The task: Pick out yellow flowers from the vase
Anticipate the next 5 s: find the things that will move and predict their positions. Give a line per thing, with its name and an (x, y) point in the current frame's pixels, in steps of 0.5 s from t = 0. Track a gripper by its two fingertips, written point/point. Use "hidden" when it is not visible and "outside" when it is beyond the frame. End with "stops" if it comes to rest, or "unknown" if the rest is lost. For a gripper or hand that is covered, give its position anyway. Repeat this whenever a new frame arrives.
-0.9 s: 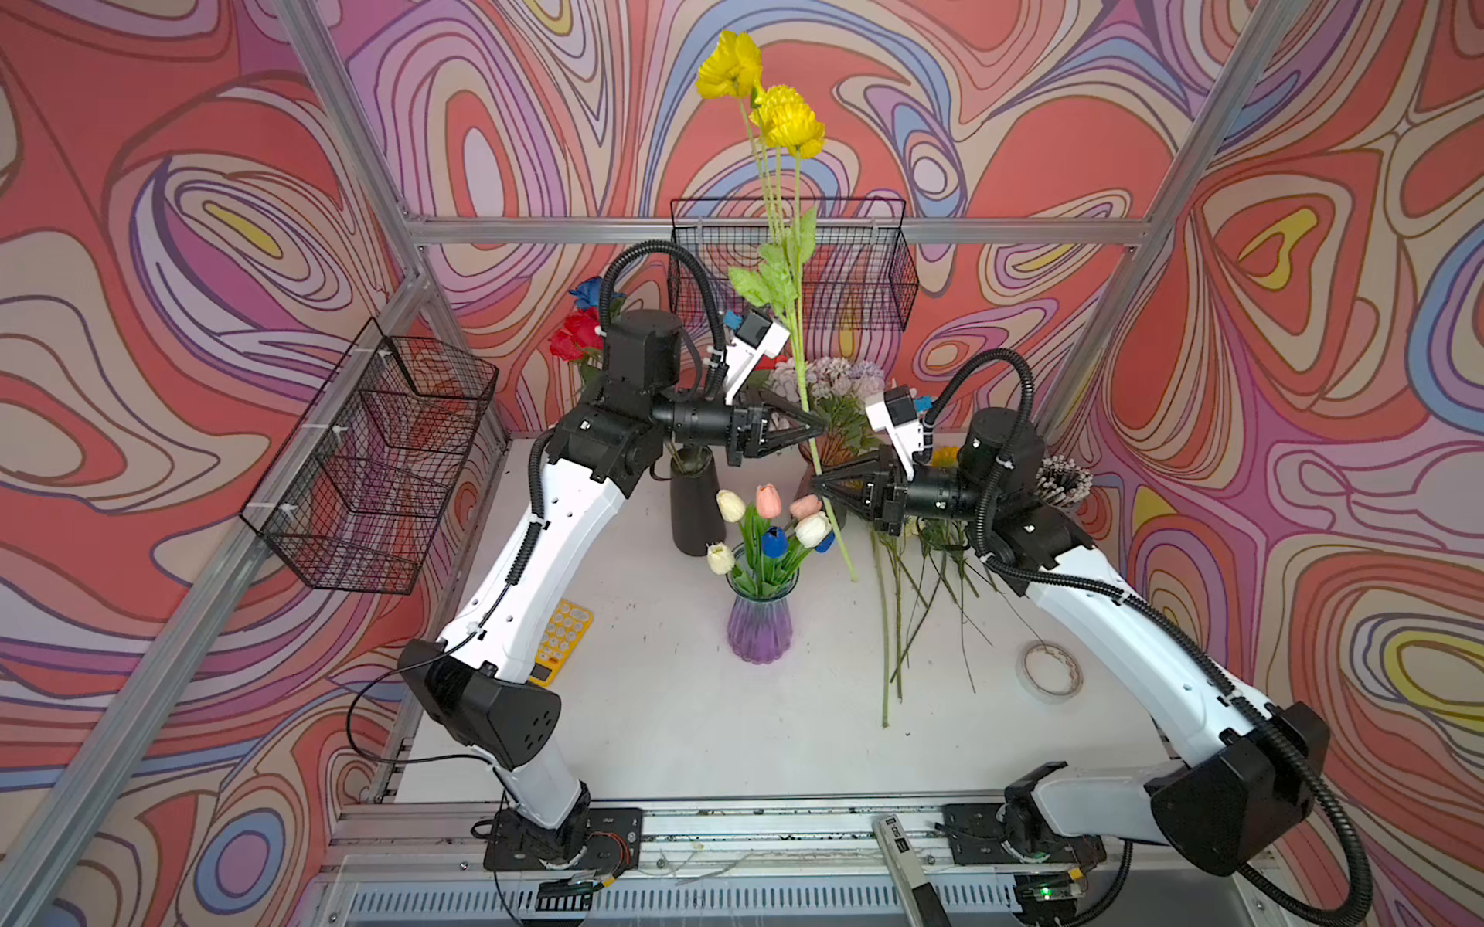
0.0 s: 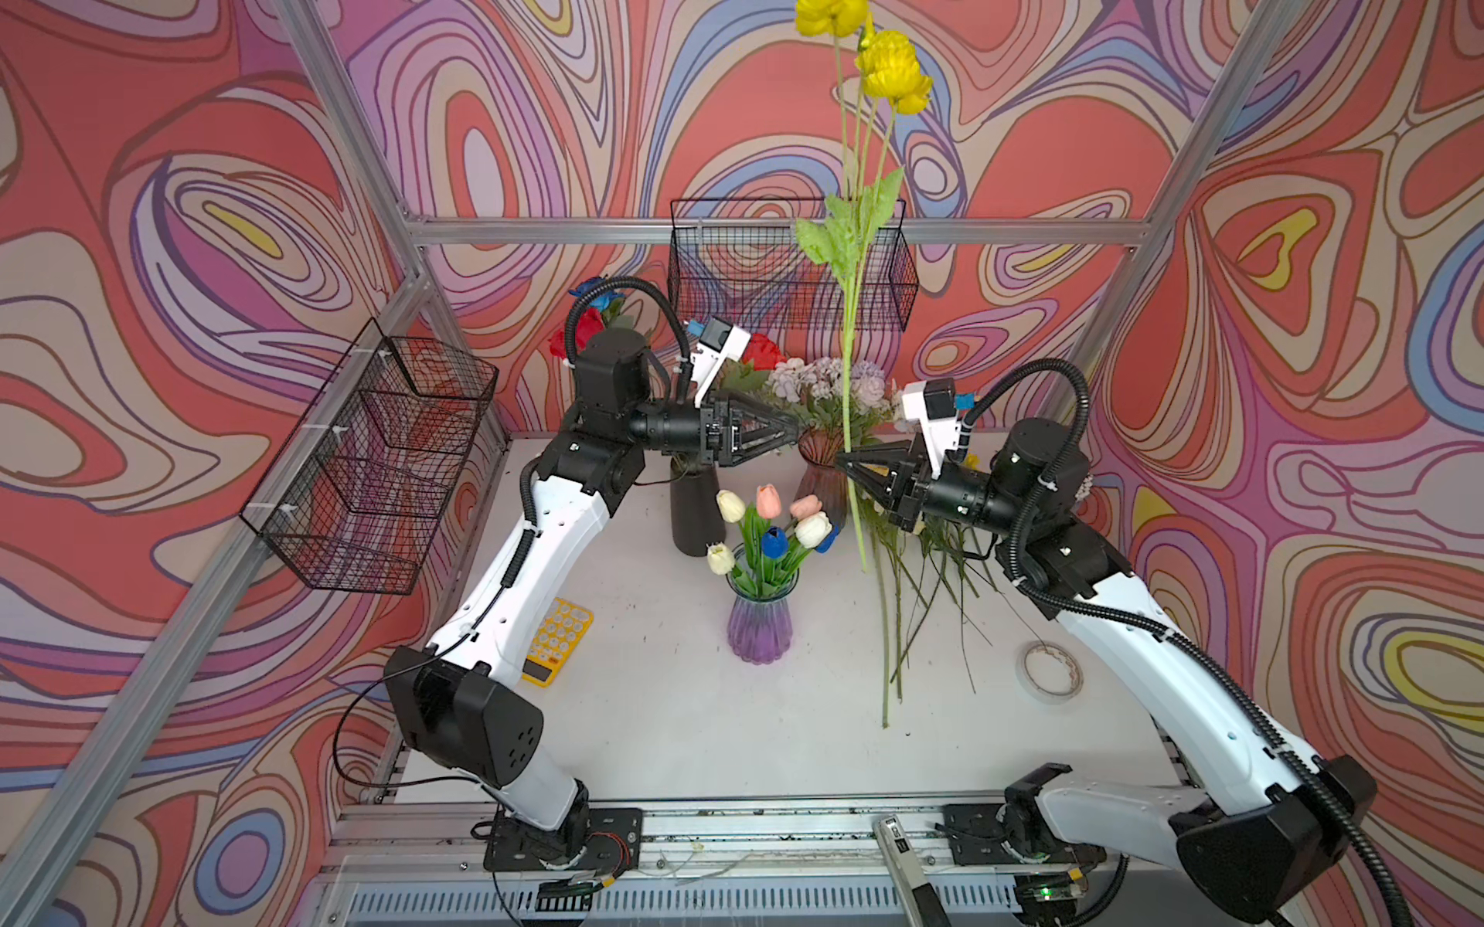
long-stemmed yellow flower: (856, 264) (928, 294) (969, 370) (961, 443) (940, 486) (929, 518) stops
robot's left gripper: (793, 424)/(797, 435) (763, 426)/(776, 437) (711, 460)/(733, 469) (670, 502)/(695, 511) (634, 543)/(658, 547) (606, 587)/(638, 587) (590, 592)/(630, 590) (573, 597)/(622, 595) (565, 577)/(617, 573) (557, 563)/(613, 556) (558, 563)/(614, 556)
robot's right gripper: (836, 458)/(836, 458) (891, 449)/(891, 449) (941, 509)/(941, 509) (934, 539)/(934, 539) (918, 567)/(918, 567) (910, 580)/(918, 581) (912, 547)/(947, 549) (935, 560)/(992, 565) (940, 551)/(995, 557) (942, 532)/(996, 540) (941, 534)/(995, 541)

